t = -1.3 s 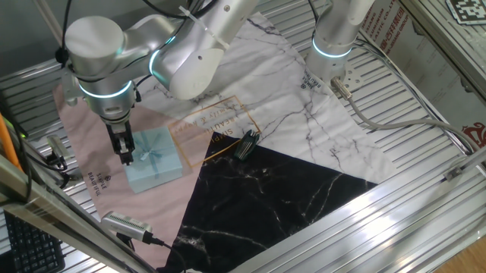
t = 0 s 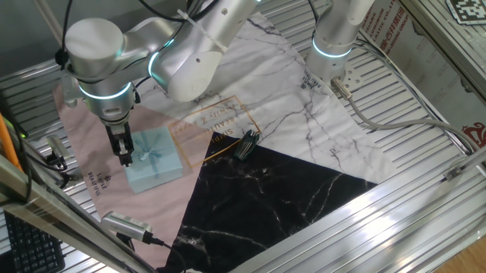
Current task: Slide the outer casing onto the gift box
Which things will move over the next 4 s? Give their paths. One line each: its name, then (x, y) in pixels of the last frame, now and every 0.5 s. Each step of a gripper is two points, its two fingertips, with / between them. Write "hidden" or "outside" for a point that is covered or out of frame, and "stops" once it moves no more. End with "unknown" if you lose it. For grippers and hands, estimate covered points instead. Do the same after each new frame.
gripper: (127, 162)/(123, 145) (127, 162)/(123, 145) (126, 162)/(123, 145) (125, 165)/(121, 148) (124, 167)/(121, 150) (125, 167)/(121, 150) (129, 162)/(125, 145) (143, 150)/(139, 138) (176, 134)/(174, 128)

